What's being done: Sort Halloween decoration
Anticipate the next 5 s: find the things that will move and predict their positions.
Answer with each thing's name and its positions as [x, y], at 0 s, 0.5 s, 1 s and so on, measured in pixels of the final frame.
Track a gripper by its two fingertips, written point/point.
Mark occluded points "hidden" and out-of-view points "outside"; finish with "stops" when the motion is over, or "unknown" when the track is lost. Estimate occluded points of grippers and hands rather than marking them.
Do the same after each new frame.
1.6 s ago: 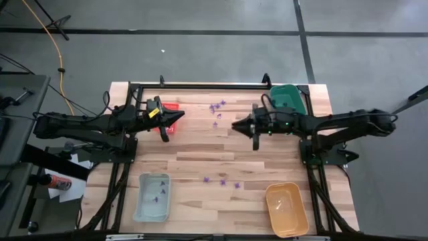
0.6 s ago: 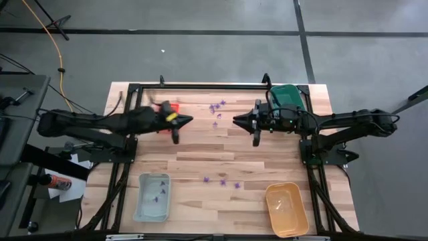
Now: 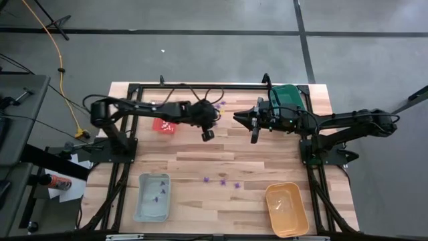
small purple Halloween decoration: [215, 124] [215, 124] [215, 124] [215, 124] hidden hidden [213, 118] [203, 117] [195, 116] [195, 115] [180, 161]
robot's left gripper: [214, 122]/[215, 124] [216, 124]/[217, 129] [215, 121]/[216, 126] [215, 118]/[215, 123] [213, 120]/[214, 125] [211, 123]/[211, 123] [212, 119]/[212, 119] [199, 120]/[199, 120] [193, 116]/[193, 116] [193, 116]/[193, 116] [178, 162]/[178, 162]

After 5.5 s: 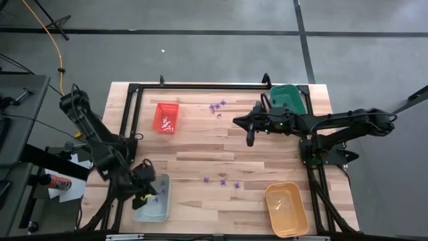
robot's left gripper: [156, 193]/[156, 193] [154, 192]/[154, 192] [152, 192]/[152, 193] [151, 191]/[152, 196] [169, 117]/[172, 123] [192, 116]/[194, 121] [197, 118]/[198, 124] [196, 122]/[196, 123] [186, 111]/[186, 111] stops
robot's right gripper: [233, 121]/[233, 120] [231, 122]/[231, 122] [231, 122]/[231, 122] [231, 122]/[231, 122] [230, 123]/[230, 123] [230, 121]/[230, 121] [230, 121]/[230, 121] [230, 121]/[230, 121] [220, 107]/[221, 105] [221, 116]/[223, 112] [220, 119]/[220, 114]

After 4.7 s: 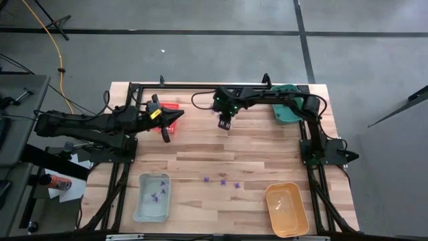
small purple Halloween decoration: [219, 116] [219, 116] [219, 116] [219, 116] [219, 116] hidden [238, 128] [231, 111] [231, 113] [226, 121] [205, 144]
robot's right gripper: [220, 120]/[222, 116] [219, 118]/[220, 114] [218, 118]/[219, 113] [220, 118]/[220, 118] [221, 116]/[221, 116] [228, 123]/[228, 123] [238, 129]/[238, 129] [231, 112]/[231, 112] [231, 114]/[231, 114] [231, 116]/[231, 116] [209, 145]/[209, 145]

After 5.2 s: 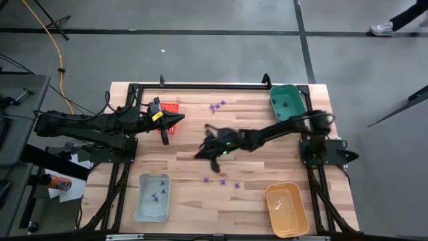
small purple Halloween decoration: [194, 157] [183, 168] [172, 179] [163, 187] stops
robot's left gripper: [184, 116]/[184, 116] [184, 115]/[184, 115] [184, 115]/[184, 115] [184, 112]/[184, 112] [182, 108]/[182, 108] [183, 111]/[183, 111] [188, 121]/[188, 121] [191, 121]/[191, 121] [191, 121]/[191, 121] [201, 124]/[201, 124] [211, 106]/[212, 107]
robot's right gripper: [195, 158]/[195, 158] [166, 180]/[166, 180] [164, 187]/[164, 186] [170, 185]/[168, 178] [216, 166]/[216, 165] [236, 152]/[236, 152] [229, 127]/[229, 127] [228, 127]/[228, 127] [228, 127]/[228, 127] [229, 124]/[229, 124] [229, 120]/[229, 120]

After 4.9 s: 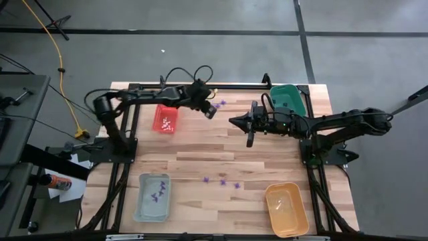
robot's left gripper: [210, 107]/[211, 107] [210, 106]/[215, 109] [211, 109]/[215, 112] [211, 109]/[216, 111] [211, 112]/[215, 115] [214, 104]/[216, 106] [215, 105]/[219, 107] [212, 108]/[216, 110] [208, 114]/[212, 116] [201, 90]/[205, 93] [166, 89]/[166, 89]
robot's right gripper: [229, 120]/[229, 120] [229, 117]/[229, 117] [230, 116]/[230, 116] [230, 116]/[230, 116] [230, 116]/[230, 116] [230, 116]/[230, 116] [230, 116]/[230, 116] [230, 115]/[230, 115] [230, 115]/[230, 115] [232, 100]/[232, 100] [224, 104]/[224, 104]

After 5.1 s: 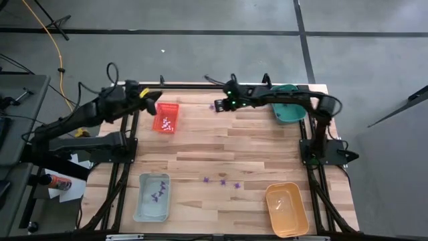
small purple Halloween decoration: [216, 112] hidden hidden hidden hidden [227, 141] stops
robot's left gripper: [162, 92]/[162, 93] [160, 99]/[160, 99] [162, 103]/[162, 103] stops
robot's right gripper: [222, 106]/[222, 106] [218, 108]/[218, 108] [216, 109]/[216, 109] [218, 118]/[218, 118] [221, 131]/[221, 131] [220, 139]/[220, 139] [235, 139]/[235, 139] [226, 139]/[227, 135] [226, 141]/[226, 135] [226, 143]/[226, 137] [226, 142]/[226, 139]

